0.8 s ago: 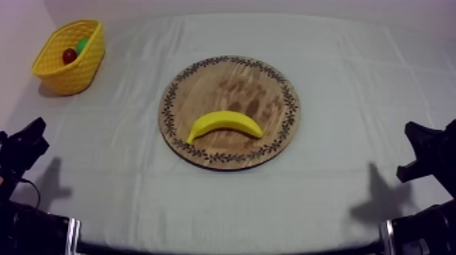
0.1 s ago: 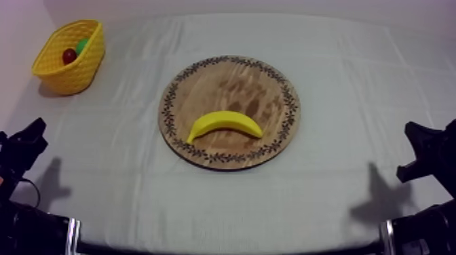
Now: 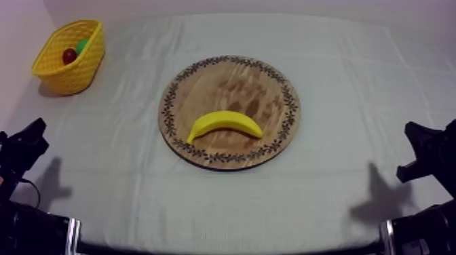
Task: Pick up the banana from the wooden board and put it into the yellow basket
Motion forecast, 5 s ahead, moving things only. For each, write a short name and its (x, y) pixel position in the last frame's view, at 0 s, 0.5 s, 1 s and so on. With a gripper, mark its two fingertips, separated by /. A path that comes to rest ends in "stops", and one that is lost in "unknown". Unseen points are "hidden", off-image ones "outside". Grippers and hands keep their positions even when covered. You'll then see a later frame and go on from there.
yellow banana: (224, 123) (224, 123) (224, 123) (224, 123) (224, 123) (224, 123) (225, 123) (226, 124) (228, 125) (204, 104) (143, 49)
robot's left gripper: (42, 127)/(42, 127) (43, 129)/(43, 129) (33, 95)/(33, 95) (59, 59)/(59, 59) (127, 56)/(127, 56) (189, 74)/(190, 76) (195, 73)/(206, 103) (212, 93)/(222, 125) (213, 107)/(223, 135) (220, 115)/(224, 126) (170, 59)/(178, 68)

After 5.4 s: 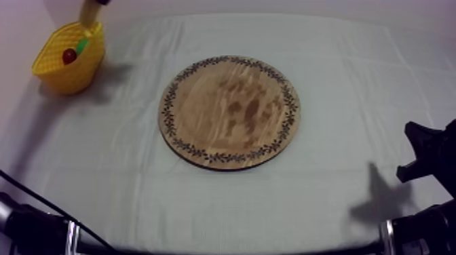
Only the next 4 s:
yellow banana: (93, 6) (63, 12) (62, 29) (68, 48) (72, 59) stops
robot's left gripper: (91, 0)/(101, 5) (50, 9)/(59, 11) (37, 19)/(59, 21) (24, 17)/(45, 17) (5, 20)/(9, 19) (3, 63)/(3, 63) (37, 123)/(37, 123) (43, 133)/(43, 133) (34, 127)/(34, 127)

